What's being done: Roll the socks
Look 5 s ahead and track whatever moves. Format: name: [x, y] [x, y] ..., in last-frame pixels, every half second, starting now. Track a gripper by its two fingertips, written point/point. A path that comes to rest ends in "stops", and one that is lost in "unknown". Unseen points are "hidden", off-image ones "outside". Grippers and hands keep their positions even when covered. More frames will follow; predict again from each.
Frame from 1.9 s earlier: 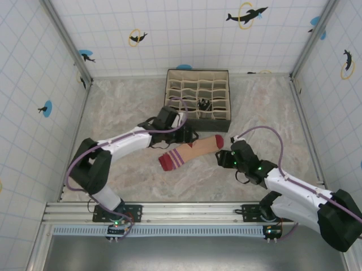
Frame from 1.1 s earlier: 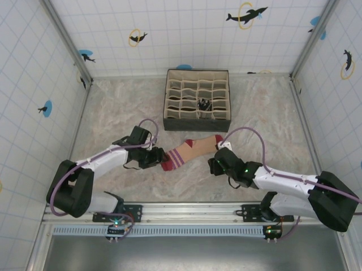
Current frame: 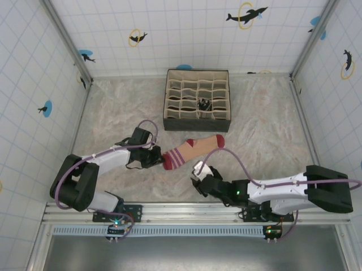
tan and red striped sock: [192, 151] [196, 151] [197, 150] [197, 150] [198, 150] [200, 149] [203, 148] [204, 148] stops
robot's left gripper: [164, 160]/[164, 160] [170, 164]/[170, 163] [171, 167]/[171, 166] [171, 167]/[172, 167] [171, 167]/[172, 166] [167, 162]/[178, 154] [170, 160]/[177, 156] [175, 161]/[181, 158] [179, 162]/[183, 160] [183, 158]/[185, 157] [181, 156]/[182, 156]
robot's right gripper: [192, 178]/[202, 168] [181, 184]/[188, 172] [176, 180]/[184, 168] [173, 173]/[178, 167] [176, 170]/[177, 169] [180, 167]/[181, 166] [184, 165]/[184, 165] [186, 165]/[187, 165] [187, 164]/[187, 165] [189, 164]/[189, 165] [184, 161]/[190, 161]

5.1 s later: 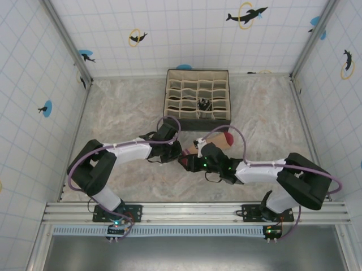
robot's left gripper: [181, 156]/[182, 155] [179, 158]/[180, 157] [179, 159]/[180, 158] [177, 157]/[178, 157] [169, 157]/[180, 151] [170, 156]/[180, 151] [179, 160]/[187, 156] [184, 161]/[189, 159] [190, 153]/[191, 153] [185, 155]/[186, 154] [182, 156]/[183, 155]
robot's right gripper: [179, 160]/[188, 159] [182, 179]/[191, 170] [180, 173]/[186, 165] [184, 166]/[185, 165] [182, 166]/[184, 165] [189, 166]/[190, 166] [191, 167]/[192, 168] [191, 166]/[192, 167] [192, 159]/[196, 160] [190, 168]/[202, 161] [182, 173]/[190, 162]

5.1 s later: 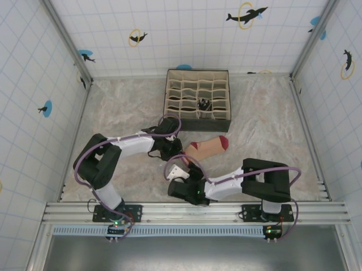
tan and red striped sock: [204, 150] [203, 150] [203, 147] [194, 148] [186, 148] [186, 146] [189, 144] [190, 145] stops
robot's left gripper: [181, 156]/[182, 156] [180, 157]/[181, 156] [173, 157]/[186, 151] [168, 150]/[181, 143] [162, 151]/[175, 144] [150, 149]/[164, 143] [155, 155]/[166, 148] [167, 156]/[175, 150] [172, 154]/[174, 153] stops
robot's right gripper: [183, 173]/[191, 162] [185, 165]/[188, 160] [188, 162]/[189, 161] [176, 164]/[177, 163] [172, 167]/[173, 166] [177, 159]/[178, 159] [179, 159]/[180, 159] [179, 160]/[180, 160] [179, 160]/[180, 160] [183, 162]/[190, 161] [178, 167]/[187, 158]

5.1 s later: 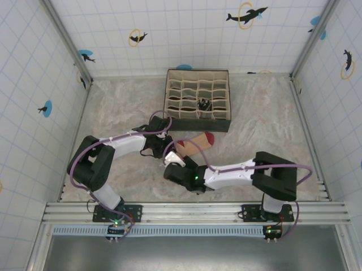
robot's left gripper: [174, 153]/[175, 152] [174, 153]/[175, 153] [174, 153]/[175, 152] [165, 151]/[177, 144] [158, 149]/[170, 142] [160, 156]/[170, 149] [168, 155]/[177, 150] [173, 152]/[177, 150] [175, 151]/[176, 150] [173, 153]/[173, 152] [172, 154]/[173, 153]
robot's right gripper: [176, 168]/[185, 158] [174, 167]/[179, 158] [180, 161]/[180, 159] [179, 160]/[180, 159] [177, 159]/[178, 158] [180, 159]/[181, 159] [181, 160]/[182, 160] [182, 159]/[182, 159] [184, 159]/[190, 159] [182, 169]/[191, 161] [171, 171]/[178, 160]

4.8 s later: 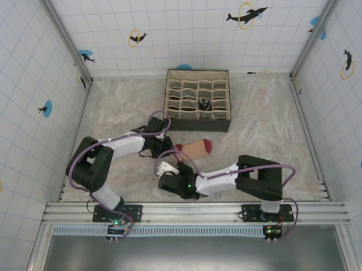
tan and red striped sock: [192, 150] [191, 150] [190, 149] [189, 147] [187, 147] [187, 149] [190, 150] [192, 151] [192, 151] [186, 150] [182, 150]
robot's left gripper: [172, 153]/[173, 153] [172, 154]/[173, 153] [169, 154]/[173, 152] [158, 151]/[171, 144] [153, 152]/[165, 144] [160, 153]/[169, 146] [169, 156]/[178, 150] [177, 155]/[184, 151] [181, 152]/[183, 151] [172, 150]/[173, 149] [168, 153]/[170, 152]
robot's right gripper: [173, 172]/[180, 162] [174, 166]/[179, 158] [178, 161]/[179, 160] [176, 158]/[177, 157] [176, 156]/[177, 155] [182, 159]/[183, 159] [185, 159]/[185, 160] [187, 159]/[188, 160] [188, 158]/[189, 159] [185, 157]/[195, 157] [184, 167]/[197, 157]

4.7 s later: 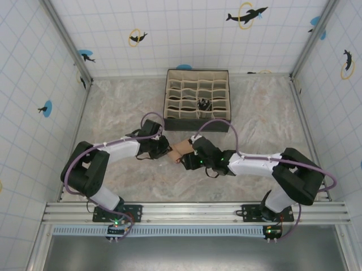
robot's left gripper: [169, 151]/[171, 150] [168, 153]/[170, 152] [167, 155]/[169, 153] [167, 154]/[168, 153] [161, 156]/[172, 148] [161, 152]/[172, 143] [163, 153]/[172, 146] [171, 155]/[180, 149] [178, 151]/[179, 150] [172, 152]/[174, 151] [172, 153]/[174, 152]
robot's right gripper: [182, 159]/[195, 155] [181, 171]/[191, 159] [171, 170]/[178, 158] [175, 161]/[176, 159] [176, 160]/[178, 158] [178, 158]/[180, 157] [180, 159]/[182, 159] [182, 159]/[183, 160] [183, 160]/[187, 162] [183, 168]/[195, 162] [171, 172]/[181, 160]

